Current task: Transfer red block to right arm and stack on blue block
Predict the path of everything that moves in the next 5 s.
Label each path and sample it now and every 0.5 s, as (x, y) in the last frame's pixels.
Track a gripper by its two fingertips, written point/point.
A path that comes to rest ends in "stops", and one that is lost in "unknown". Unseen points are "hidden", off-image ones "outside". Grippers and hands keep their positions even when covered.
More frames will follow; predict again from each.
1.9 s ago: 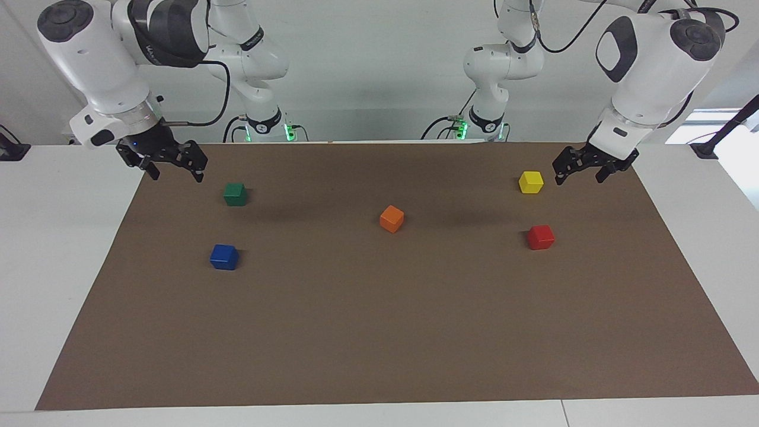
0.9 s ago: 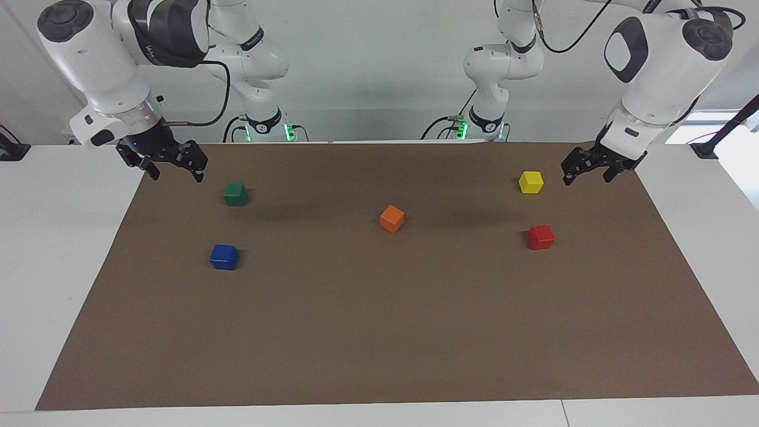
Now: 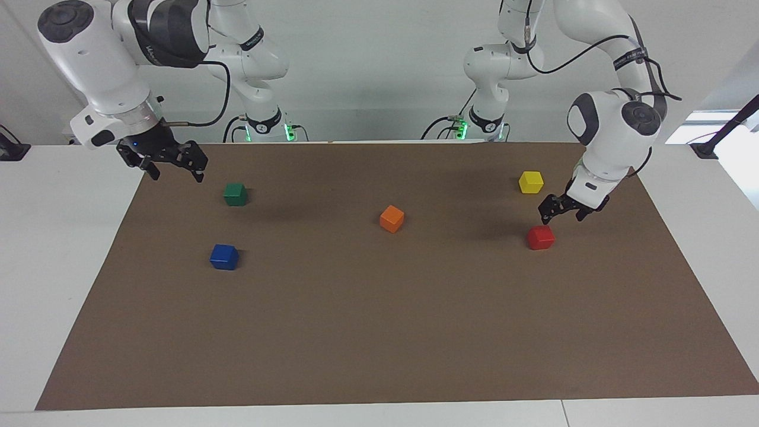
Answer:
red block: (541, 237) (541, 237) (541, 237) (541, 237) (542, 237) (535, 222) (511, 198) (467, 177) (431, 178) (400, 179) (381, 177)
robot's left gripper: (546, 223)/(578, 219) (539, 234)/(569, 230) (527, 240)/(557, 236) (526, 242)/(556, 239) (531, 243)/(548, 241) (528, 230)/(543, 225) (506, 206)/(516, 199) (461, 189)/(463, 175) (429, 192)/(424, 176) (407, 197)/(399, 178) (382, 191)/(376, 175)
robot's right gripper: (158, 176)/(199, 178) (168, 179)/(208, 178) (219, 188)/(246, 172) (259, 184)/(266, 162) (281, 185)/(266, 164) (309, 195)/(287, 175) (331, 194)/(310, 173) (352, 202)/(334, 181) (363, 205)/(346, 182) (372, 199)/(353, 177) (391, 190)/(371, 168)

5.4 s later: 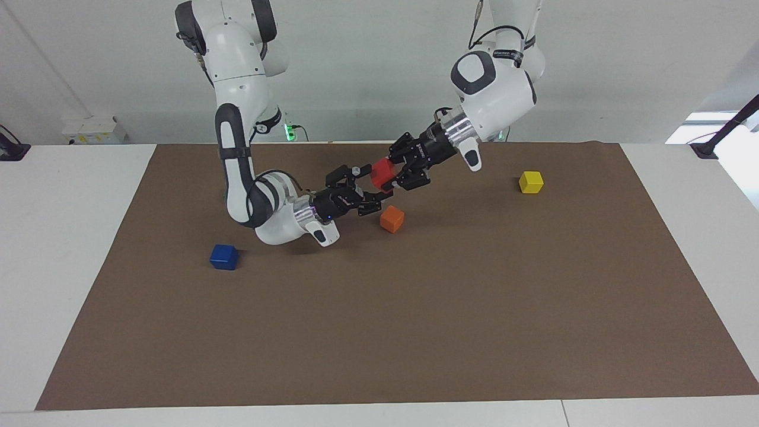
red block: (383, 173) (382, 172) (378, 173) (378, 173) (381, 180) (382, 184) (371, 187) (333, 200) (277, 212) (229, 216) (215, 220)
robot's left gripper: (383, 188)/(378, 172) (382, 187)/(377, 171) (379, 187)/(375, 171) (380, 188)/(375, 172) (396, 190)/(384, 163) (453, 191)/(440, 165) (486, 203)/(480, 182) (527, 207)/(531, 188) (537, 196)/(561, 182) (543, 190)/(574, 182) (546, 193)/(580, 188)
robot's right gripper: (392, 190)/(372, 168) (394, 192)/(375, 170) (394, 187)/(382, 173) (394, 187)/(382, 173) (394, 193)/(383, 179) (393, 197)/(384, 183) (380, 203)/(376, 188) (343, 213)/(349, 200) (269, 233)/(286, 226) (217, 223)/(240, 223) (202, 227)/(225, 230)

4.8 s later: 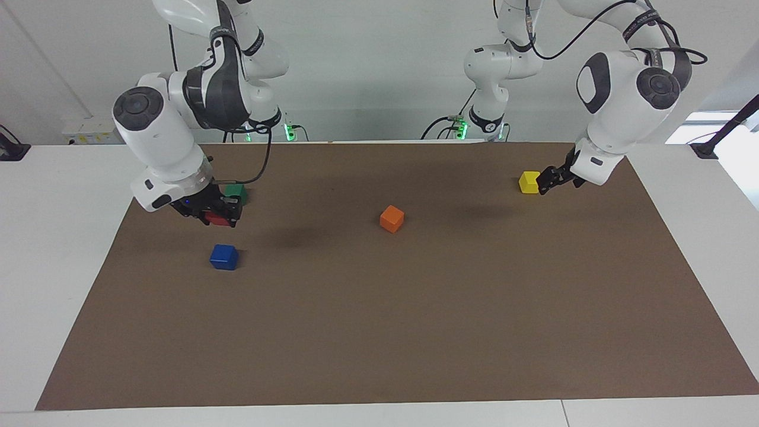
red block: (219, 212) (209, 230) (204, 240) (209, 246) (214, 252) (214, 256) (216, 252) stops
robot's left gripper: (543, 192)/(575, 185) (546, 192)/(581, 188) (545, 190)/(580, 186) (544, 190)/(579, 186) (542, 183)/(577, 179) (543, 183)/(579, 179) (544, 183)/(579, 179) (547, 183)/(580, 178) (546, 182)/(579, 177) (546, 181)/(580, 176) (554, 175)/(589, 170)
robot's right gripper: (209, 222)/(232, 223) (196, 239)/(220, 241) (191, 250)/(215, 252) (197, 256)/(220, 258) (204, 262)/(226, 264) (202, 265)/(223, 266) (205, 262)/(227, 264) stops

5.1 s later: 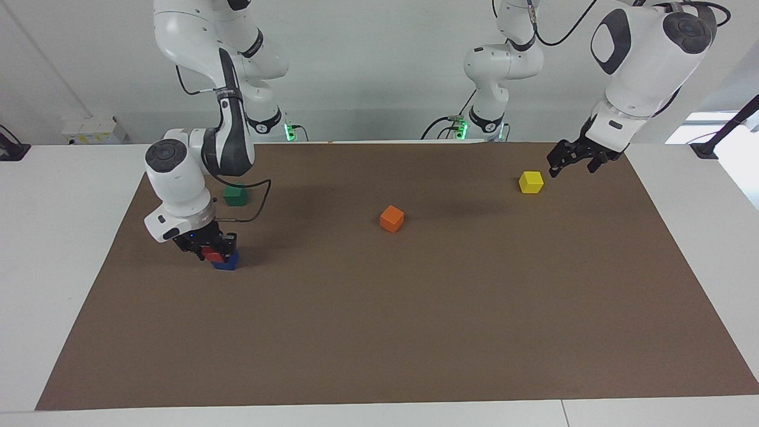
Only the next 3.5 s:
robot's right gripper: (204, 258)/(225, 260) (200, 256)/(230, 258) (197, 251)/(232, 254) (188, 212)/(227, 215) (181, 166)/(221, 167) (170, 174)/(211, 173) stops

